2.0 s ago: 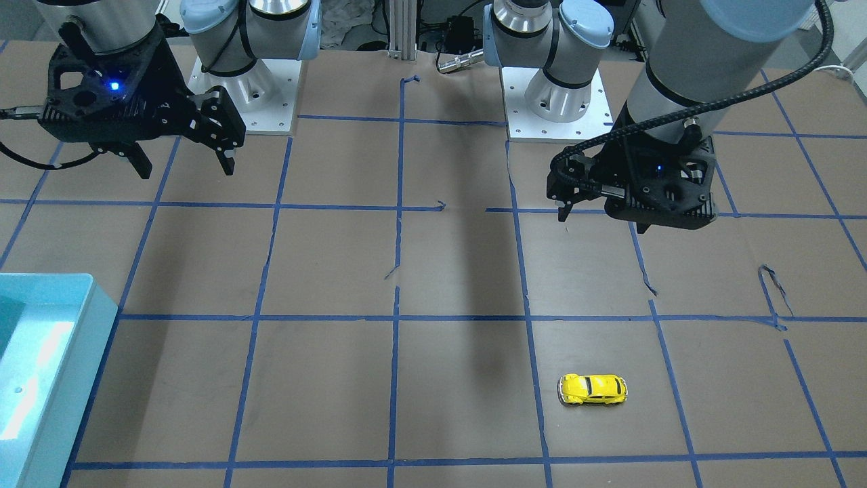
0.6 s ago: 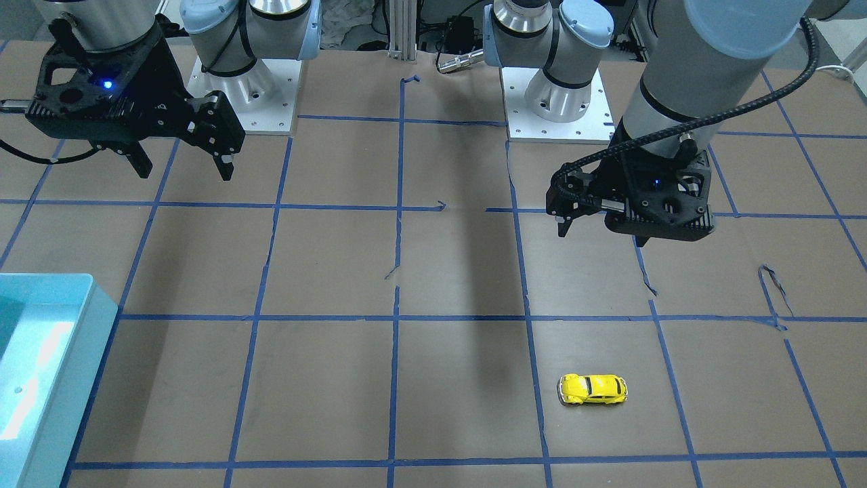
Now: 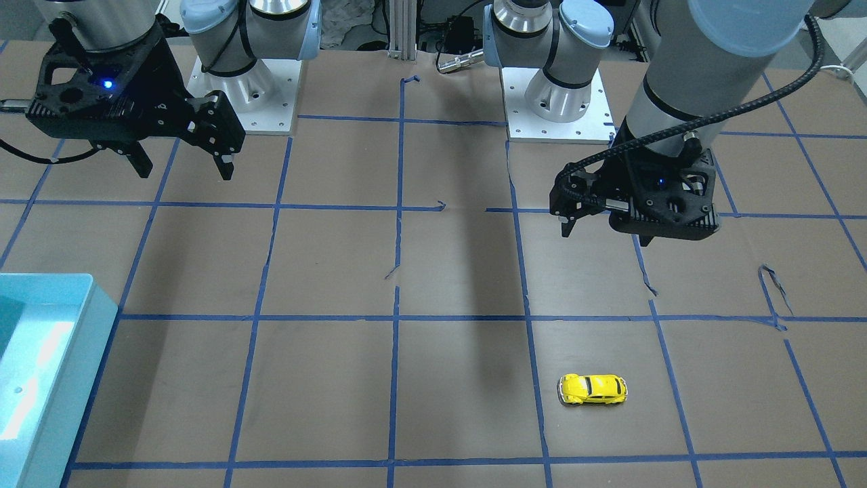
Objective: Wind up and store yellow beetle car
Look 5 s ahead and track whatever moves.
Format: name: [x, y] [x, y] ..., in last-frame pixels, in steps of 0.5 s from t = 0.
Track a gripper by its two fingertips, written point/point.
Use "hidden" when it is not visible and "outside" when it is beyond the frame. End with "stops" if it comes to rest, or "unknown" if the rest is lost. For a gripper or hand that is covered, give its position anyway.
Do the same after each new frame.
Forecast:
robot's left gripper: [640, 237]/[569, 229] [641, 237]/[570, 229] [638, 239]/[568, 232] [634, 253]/[567, 254] [659, 261]/[615, 293] [641, 301]/[627, 349] [615, 345]/[613, 395] [603, 354]/[604, 403] [598, 356]/[600, 405] [593, 370]/[595, 399] [594, 375]/[595, 399]

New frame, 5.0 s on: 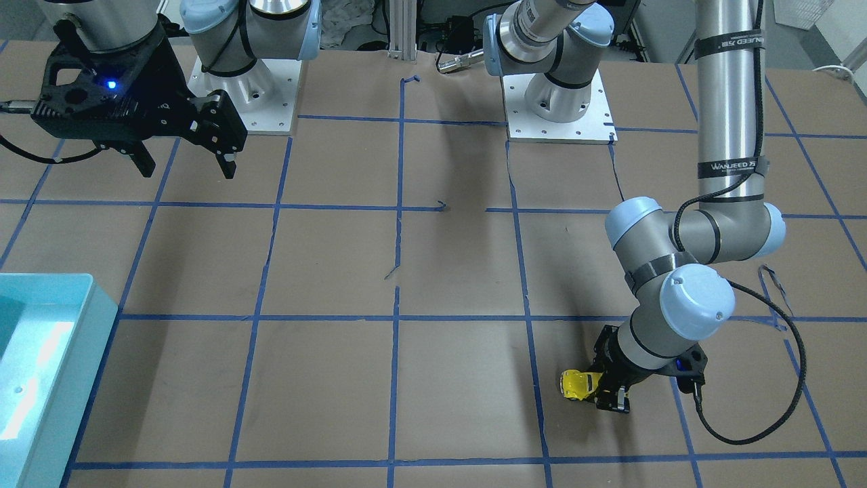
yellow beetle toy car: [593, 386] [567, 385] [541, 384] [523, 384] [566, 392] [602, 391] [534, 388] [465, 385] [383, 380] [257, 371] [157, 363]
robot's left gripper: [592, 375]/[594, 400] [530, 375]/[535, 400] [510, 370]/[513, 395] [529, 374]/[531, 398] [566, 378]/[569, 403] [612, 379]/[616, 403] [647, 378]/[652, 402] [660, 365]/[671, 414] [712, 347]/[699, 393] [763, 276]/[711, 304] [737, 241]/[666, 251]

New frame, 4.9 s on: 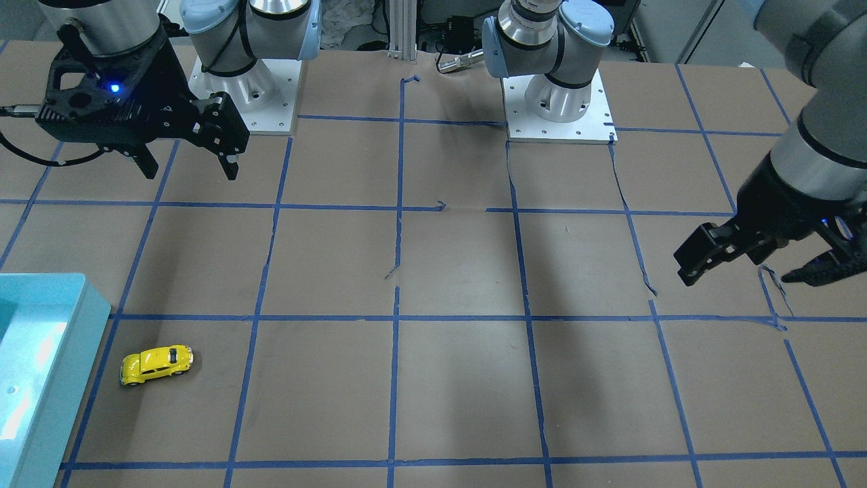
yellow beetle toy car: [157, 363] [157, 363] [157, 363] [157, 363] [157, 363] [157, 363] [156, 363] [154, 362] [152, 361] [103, 352] [51, 343]
robot's left gripper: [741, 246]/[673, 260] [727, 228]/[652, 232] [709, 208]/[635, 207] [703, 202]/[629, 195] [702, 201]/[629, 193] [704, 200]/[631, 193] [705, 199]/[631, 192] [698, 189]/[625, 181] [669, 179]/[601, 174] [652, 177]/[585, 171] [650, 177]/[583, 171]
robot's right gripper: [235, 175]/[162, 175] [265, 173]/[198, 197] [225, 243]/[180, 293] [177, 295]/[157, 353] [156, 330]/[154, 385] [156, 331]/[162, 381] [154, 335]/[158, 382] [159, 343]/[163, 382] [156, 349]/[158, 374] [126, 325]/[121, 353] [47, 319]/[37, 348]

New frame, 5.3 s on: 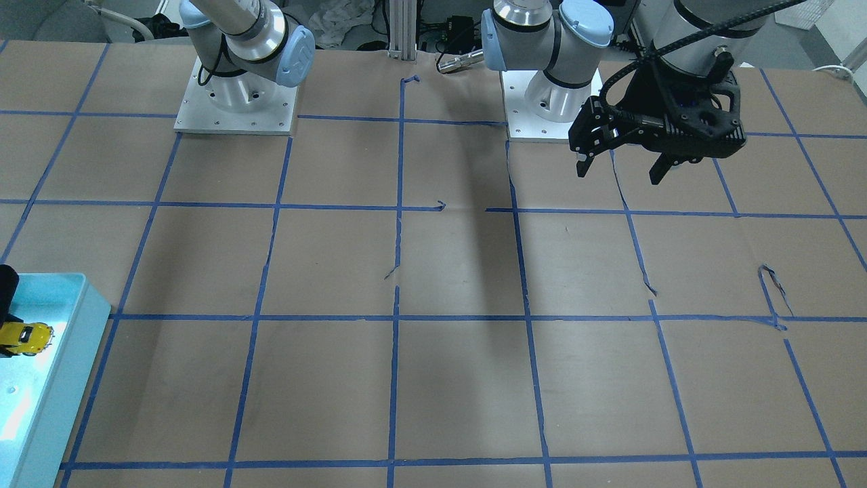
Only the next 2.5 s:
robot's right gripper: [20, 327]/[11, 355] [22, 341]/[15, 367] [29, 335]/[13, 379] [47, 303]/[4, 358] [210, 242]/[152, 284] [318, 184]/[250, 201]

